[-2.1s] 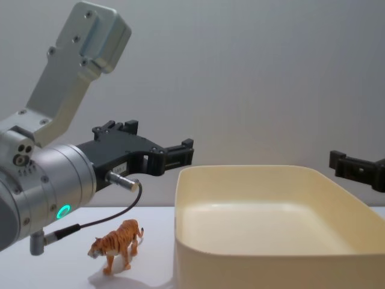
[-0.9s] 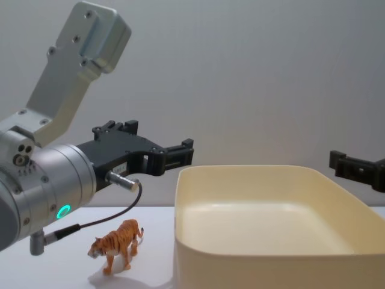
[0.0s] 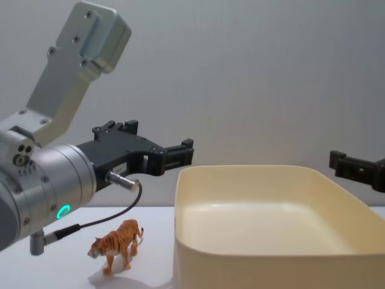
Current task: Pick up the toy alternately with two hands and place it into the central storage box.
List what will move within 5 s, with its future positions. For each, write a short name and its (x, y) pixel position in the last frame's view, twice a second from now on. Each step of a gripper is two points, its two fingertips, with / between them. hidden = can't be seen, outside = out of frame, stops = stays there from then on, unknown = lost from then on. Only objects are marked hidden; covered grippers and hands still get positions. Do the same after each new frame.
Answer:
yellow toy sheep: hidden hidden hidden hidden hidden hidden hidden hidden (366, 126) (312, 227) (274, 257)
right gripper: (334, 160)/(384, 160) (353, 169)/(384, 169) outside outside outside outside outside outside (351, 132)/(362, 130) (303, 135)/(333, 131) (297, 134)/(342, 128)

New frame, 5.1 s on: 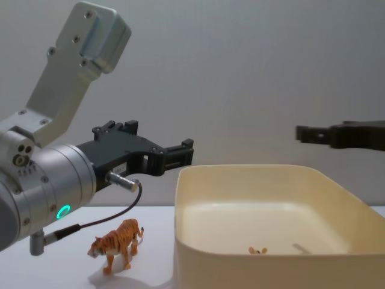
black toy panther: hidden hidden hidden hidden hidden hidden hidden hidden hidden (369, 160) (298, 206)
right gripper: (299, 133)/(346, 128) outside outside outside outside outside outside outside outside outside (292, 131)/(320, 128)

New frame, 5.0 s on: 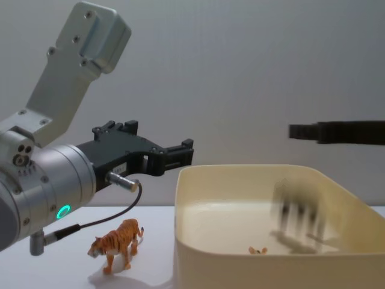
orange striped toy tiger: (118, 244) (118, 244) (118, 244) (118, 244) (118, 244) (118, 244) (118, 244) (118, 241) (119, 234) (142, 210) (180, 176)
black toy panther: (298, 206) (297, 240) stops
left gripper: (132, 128)/(189, 148) (132, 128)/(189, 148) (131, 130)/(188, 150) (130, 132)/(186, 153) (107, 176)/(162, 194) (92, 210)/(144, 224) (88, 227)/(137, 239) (90, 236)/(132, 245) (104, 231)/(130, 236) (134, 208)/(151, 212) (174, 173)/(188, 177)
right gripper: (292, 131)/(320, 128) (257, 128)/(303, 123) (292, 122)/(337, 119) (335, 117)/(379, 114) (343, 116)/(383, 114) (348, 115)/(384, 114) stops

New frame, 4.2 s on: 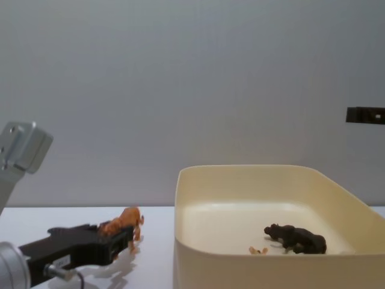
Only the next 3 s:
orange striped toy tiger: (120, 231) (158, 197) (195, 162) (228, 156) (236, 242) stops
yellow toy sheep: (268, 259) (268, 259) (268, 259) (270, 258) (276, 256) stops
left gripper: (110, 229)/(129, 233) (150, 194)/(166, 198) (190, 159)/(203, 162) (222, 132)/(238, 138) (227, 140)/(261, 151) (229, 144)/(267, 156) (230, 144)/(269, 157)

